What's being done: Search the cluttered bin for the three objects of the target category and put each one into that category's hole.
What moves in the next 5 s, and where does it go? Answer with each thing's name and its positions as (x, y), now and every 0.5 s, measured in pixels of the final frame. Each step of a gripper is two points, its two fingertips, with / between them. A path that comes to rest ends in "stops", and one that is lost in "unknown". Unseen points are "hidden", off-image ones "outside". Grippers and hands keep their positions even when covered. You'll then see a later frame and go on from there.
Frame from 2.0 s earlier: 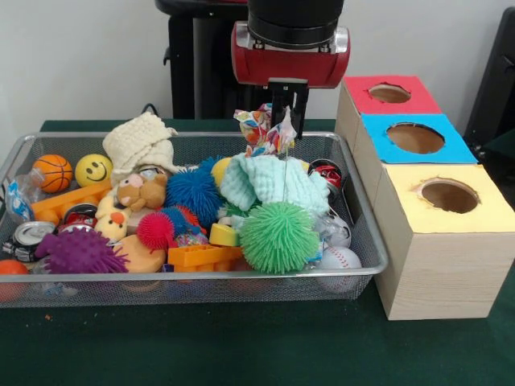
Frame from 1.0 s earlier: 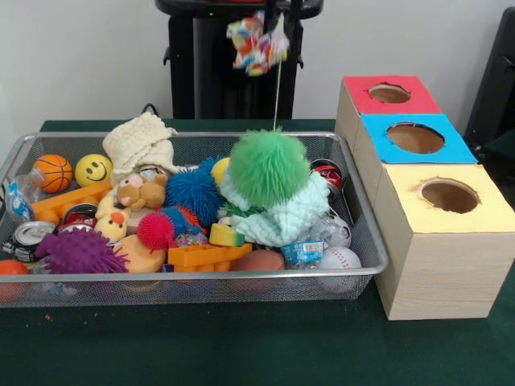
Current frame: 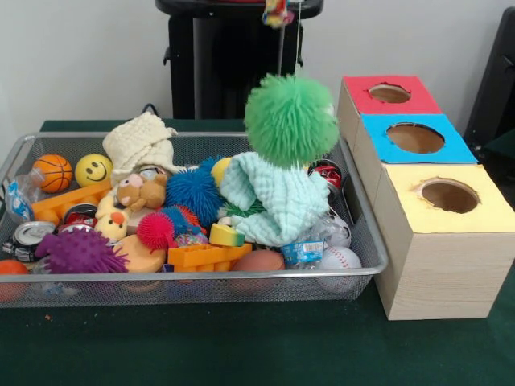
crumpled colorful paper: (277, 2) (274, 26) (275, 4) hidden hidden (295, 56) hidden hidden (290, 10) hidden hidden
green puffer ball with eyes: (291, 121) (280, 168) (282, 143) (291, 24) (301, 58) (303, 209) (304, 72) (309, 43) (308, 119) (299, 63) hidden
gripper: outside (289, 18)/(289, 18) outside outside outside (311, 44)/(311, 44) outside outside outside outside outside

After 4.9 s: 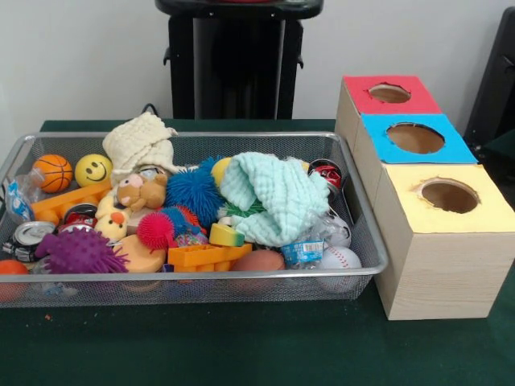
crumpled colorful paper: hidden hidden (287, 2) hidden hidden (281, 39) hidden (264, 10) (266, 5) hidden hidden
green puffer ball with eyes: hidden (308, 68) (304, 102) (282, 21) (286, 138) (290, 127) (271, 27) (271, 114) (281, 130) (273, 38) (292, 1)
gripper: outside outside outside outside (298, 1)/(298, 1) outside outside outside outside outside outside

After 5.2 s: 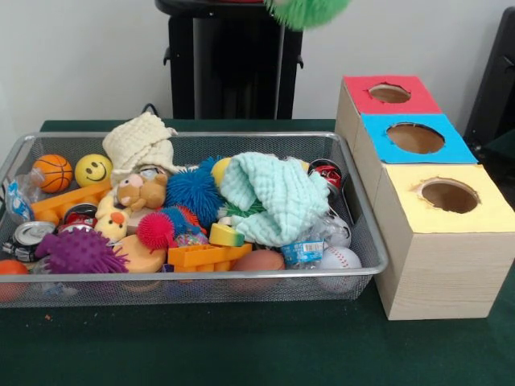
green puffer ball with eyes: (306, 0) (355, 63) (362, 62) (221, 70) (105, 87) (208, 75) (261, 95) (139, 86) (59, 59) (67, 100) (200, 84)

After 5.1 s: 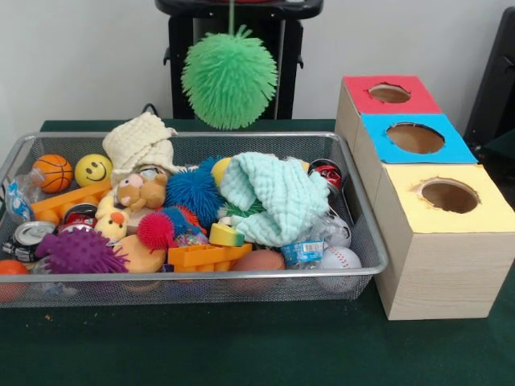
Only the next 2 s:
crumpled colorful paper: hidden hidden hidden (74, 2) (118, 5)
green puffer ball with eyes: (229, 80) (315, 0) (63, 5) (47, 70) (135, 119)

